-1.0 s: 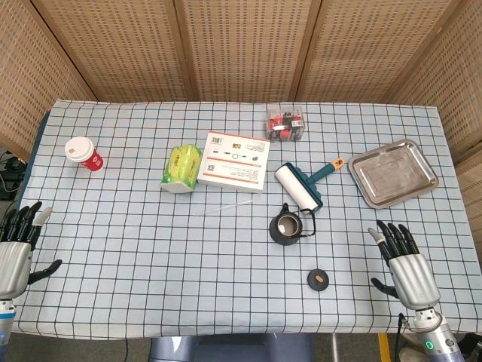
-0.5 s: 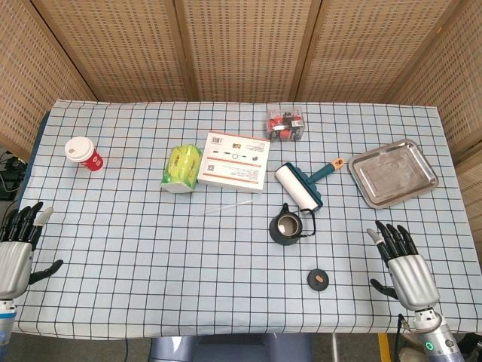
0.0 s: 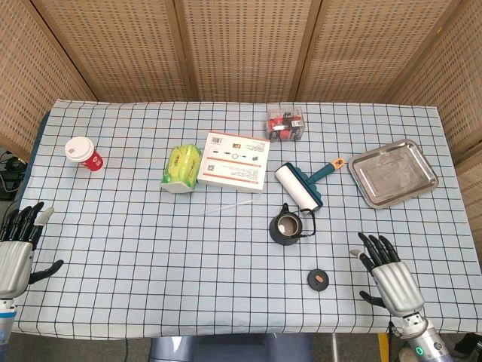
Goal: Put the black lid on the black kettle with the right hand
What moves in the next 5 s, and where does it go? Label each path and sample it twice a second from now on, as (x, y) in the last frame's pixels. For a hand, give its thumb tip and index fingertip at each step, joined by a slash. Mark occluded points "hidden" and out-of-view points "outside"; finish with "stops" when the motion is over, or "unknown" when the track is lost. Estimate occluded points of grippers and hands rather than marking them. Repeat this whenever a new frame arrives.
black round lid: (318, 280) (318, 280) (318, 280) (318, 280) (318, 280) (316, 277) (314, 261) (298, 246) (287, 229) stops
left hand: (63, 262)/(53, 209) (63, 262)/(53, 209) (66, 264)/(58, 211) (66, 264)/(59, 211) (66, 264)/(58, 210) (67, 264)/(59, 210) (65, 262)/(56, 210) (66, 261)/(59, 208) (66, 258)/(58, 205) stops
right hand: (361, 293)/(350, 252) (336, 302)/(322, 265) (327, 298)/(317, 264) (323, 295)/(315, 263) (319, 292)/(313, 263) (318, 290)/(311, 260) (316, 273)/(310, 244) (300, 258)/(294, 228) (290, 240)/(282, 211) (291, 232)/(285, 201) (291, 235)/(284, 205)

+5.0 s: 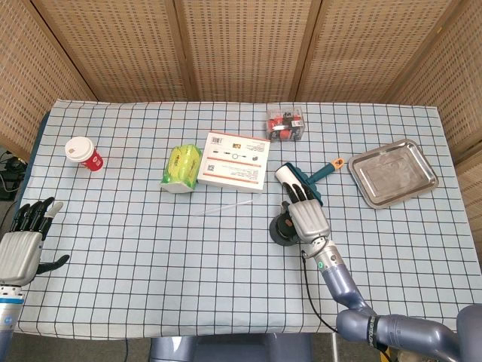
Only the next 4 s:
right hand: (291, 235)/(284, 205) (291, 235)/(280, 204) (296, 241)/(284, 205) (296, 249)/(286, 215) (290, 252)/(281, 221) (286, 254)/(277, 223) (287, 254)/(278, 224) (285, 256)/(275, 225) (298, 258)/(284, 221)

